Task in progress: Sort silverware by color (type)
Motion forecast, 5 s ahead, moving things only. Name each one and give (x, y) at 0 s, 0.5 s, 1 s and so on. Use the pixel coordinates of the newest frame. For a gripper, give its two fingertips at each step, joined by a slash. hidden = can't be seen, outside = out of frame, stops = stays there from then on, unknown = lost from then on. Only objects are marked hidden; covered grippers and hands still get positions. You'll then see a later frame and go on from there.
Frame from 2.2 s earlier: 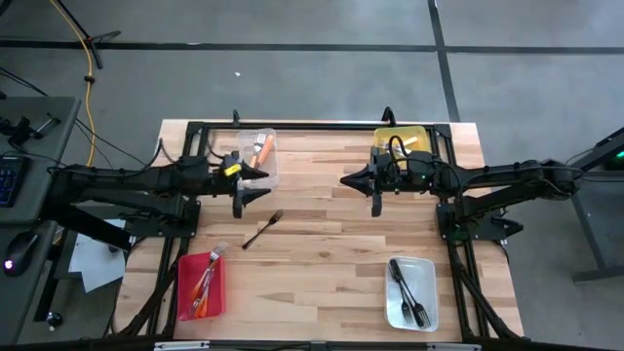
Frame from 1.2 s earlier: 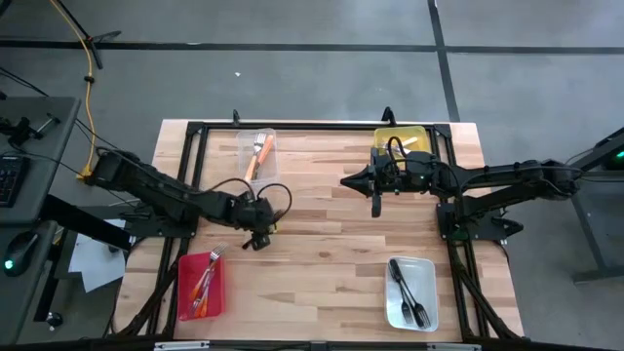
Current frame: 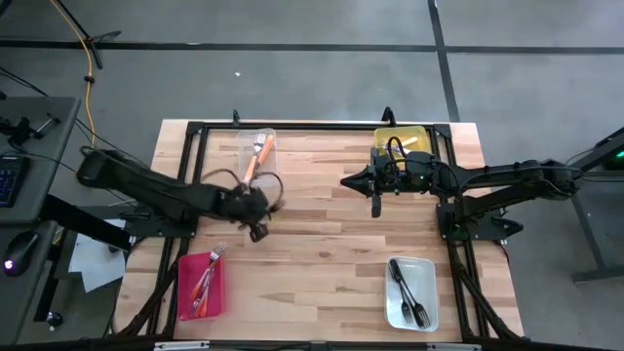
black fork: (261, 215) (262, 164) (271, 169) (279, 175) (291, 175) (302, 175) (302, 170) (301, 165) (318, 164) (335, 164) (345, 173)
robot's left gripper: (265, 215)/(265, 215) (265, 163)/(265, 163) (271, 165)/(271, 165) (284, 176)/(284, 176) (304, 173)/(304, 173) (304, 173)/(304, 173) (304, 168)/(304, 168) (304, 162)/(304, 162) (303, 160)/(304, 161) (288, 159)/(292, 169) (263, 172)/(263, 181)
robot's right gripper: (341, 182)/(341, 182) (341, 180)/(341, 180) (341, 180)/(341, 180) (334, 180)/(334, 180) (308, 174)/(308, 174) (307, 173)/(309, 163) (302, 168)/(308, 154) (297, 156)/(304, 147) (303, 152)/(303, 151) (323, 152)/(323, 152) (349, 163)/(349, 163)

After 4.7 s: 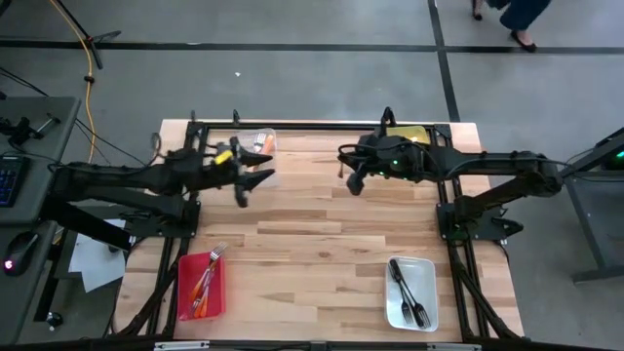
black fork: (342, 164) (347, 180) (350, 189) hidden (394, 146) hidden hidden hidden (406, 293) stops
robot's left gripper: (274, 158)/(277, 170) (260, 177)/(259, 181) (258, 178)/(258, 178) stops
robot's right gripper: (339, 156)/(339, 156) (348, 175)/(348, 175) (350, 173)/(350, 173) (378, 126)/(378, 126) (373, 151)/(373, 151) (390, 258)/(390, 258) (398, 280)/(398, 280) (402, 285)/(402, 285) (401, 286)/(403, 286) (406, 302)/(418, 293) (336, 225)/(342, 214)

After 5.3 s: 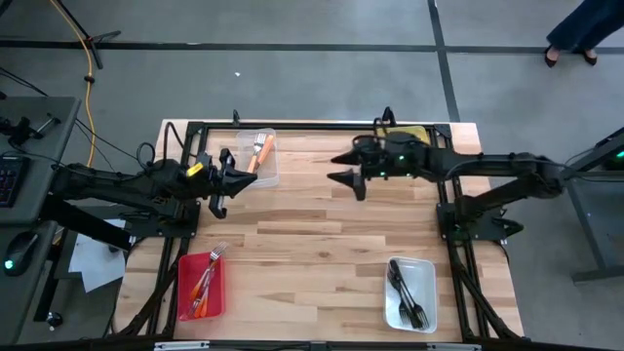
robot's left gripper: (257, 177)/(257, 177) (258, 177)/(258, 177) (259, 180)/(259, 180) (259, 177)/(259, 177) (247, 182)/(247, 182) (238, 189)/(238, 189) (243, 193)/(243, 193) stops
robot's right gripper: (328, 175)/(331, 163) (343, 176)/(343, 175) (354, 181)/(354, 181) (355, 179)/(355, 179) (356, 185)/(356, 185) (356, 182)/(356, 182) (380, 186)/(380, 186) (384, 175)/(384, 175) (406, 185)/(406, 185) (391, 201)/(391, 201) (391, 201)/(391, 201)

